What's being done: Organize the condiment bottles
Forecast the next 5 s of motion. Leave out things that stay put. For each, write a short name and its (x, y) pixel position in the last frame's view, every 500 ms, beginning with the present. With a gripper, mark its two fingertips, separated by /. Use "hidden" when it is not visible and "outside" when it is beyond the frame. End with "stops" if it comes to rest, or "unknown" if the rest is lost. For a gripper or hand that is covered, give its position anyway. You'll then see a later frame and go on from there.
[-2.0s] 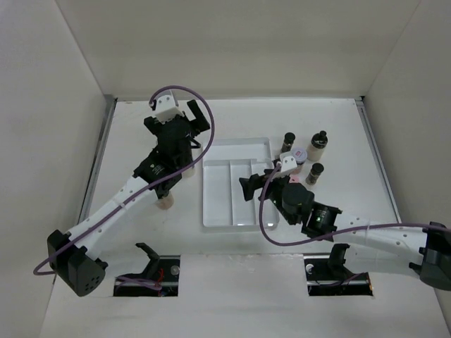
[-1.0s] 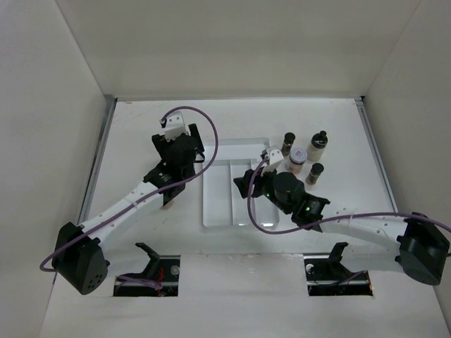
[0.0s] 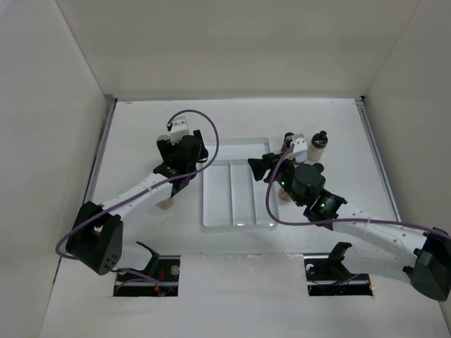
robot's left gripper: (172, 151)/(195, 146) (174, 152)/(189, 148) (190, 136)/(206, 133) (228, 133)/(243, 133) (226, 136)/(248, 138) (201, 131)/(227, 129) (156, 143)/(181, 134) (155, 149)/(173, 142) (168, 142)/(182, 138) (201, 133)/(216, 131) (203, 141)/(222, 139)
robot's right gripper: (249, 158)/(262, 155) (249, 158)/(262, 155) (253, 158)/(267, 155) (286, 147)/(300, 150) (284, 146)/(300, 150) (282, 147)/(299, 151) (274, 152)/(292, 155) (272, 152)/(290, 155) stops

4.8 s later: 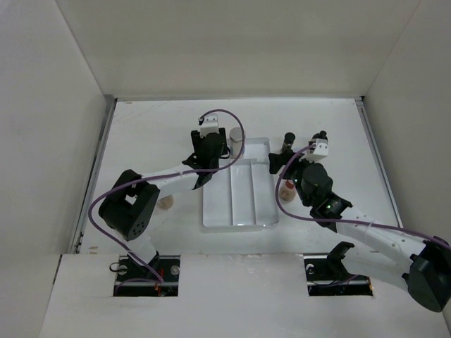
pink-cap spice bottle: (288, 188) (288, 188) (288, 188) (288, 188) (272, 154) (261, 147) (259, 148) (259, 148) (259, 148) (259, 148) hidden
short white-lid jar: hidden hidden hidden (297, 160) hidden (297, 160) (297, 160) (297, 160) (296, 160) (289, 154) (262, 162)
robot's left gripper: (204, 141)/(219, 140) (197, 138)/(222, 135) (198, 152)/(224, 150) (207, 157)/(232, 157) (208, 158)/(232, 158) (207, 158)/(231, 158) (207, 158)/(231, 158) (207, 158)/(231, 158) (207, 158)/(231, 158) (206, 158)/(231, 158) (197, 159)/(221, 157)
robot's right gripper: (270, 153)/(288, 155) (279, 154)/(285, 154) (285, 168)/(308, 171) (287, 179)/(300, 180) (278, 146)/(291, 148) (257, 138)/(269, 138) (256, 136)/(276, 137) (291, 141)/(312, 147) (290, 151)/(306, 155) (290, 146)/(307, 150) (242, 160)/(258, 159)

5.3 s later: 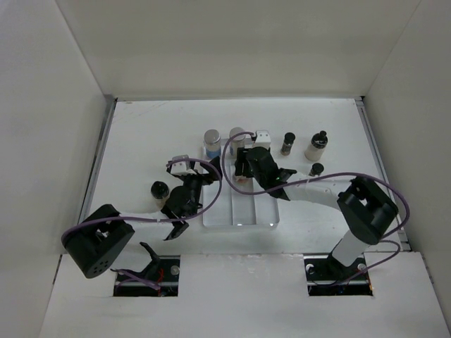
small black-cap spice bottle: (314, 174) hidden hidden hidden hidden hidden hidden (239, 183) stops
robot's right gripper: (236, 163)/(252, 162) (242, 145)/(263, 145) (306, 161)/(327, 170) (313, 165)/(323, 170) (284, 160)/(296, 162) (237, 174)/(249, 172) (231, 179)/(247, 175) (274, 138)/(294, 143) (282, 136)/(297, 140) (282, 148)/(293, 150) (241, 192)/(252, 188)

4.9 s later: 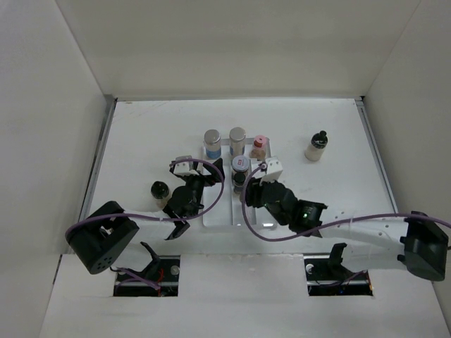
white bottle with black spout cap: (316, 146) (316, 146) (316, 146) (316, 146) (308, 149) (283, 159) (265, 170) stops
robot's left gripper: (197, 160)/(221, 158) (197, 160)/(221, 158) (197, 160)/(221, 158) (199, 160)/(222, 159) (198, 160)/(222, 159) (198, 161)/(222, 159) (197, 160)/(221, 158) (179, 149)/(204, 143) (147, 186)/(171, 176) (154, 189)/(168, 183) (187, 161)/(203, 157)
robot's right gripper: (243, 187)/(254, 184) (232, 203)/(249, 196) (274, 158)/(295, 162) (313, 134)/(334, 143) (310, 136)/(324, 142) (268, 146)/(284, 147) (258, 161)/(274, 161) (270, 156)/(292, 158) (267, 165)/(289, 166) stops

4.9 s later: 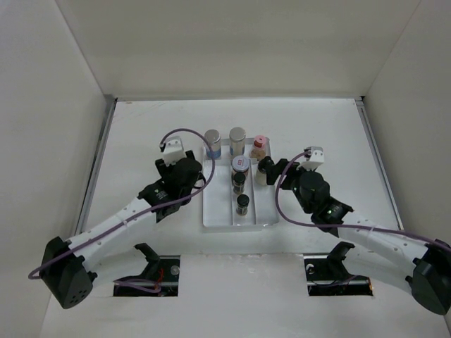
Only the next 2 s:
robot's left gripper: (174, 169)/(191, 165) (205, 162)/(221, 161) (206, 160)/(227, 159) (197, 150)/(224, 147) (158, 173)/(179, 159)
robot's right gripper: (267, 166)/(288, 167) (267, 168)/(289, 169) (270, 166)/(292, 168) (282, 158)/(303, 163) (306, 144)/(325, 156)

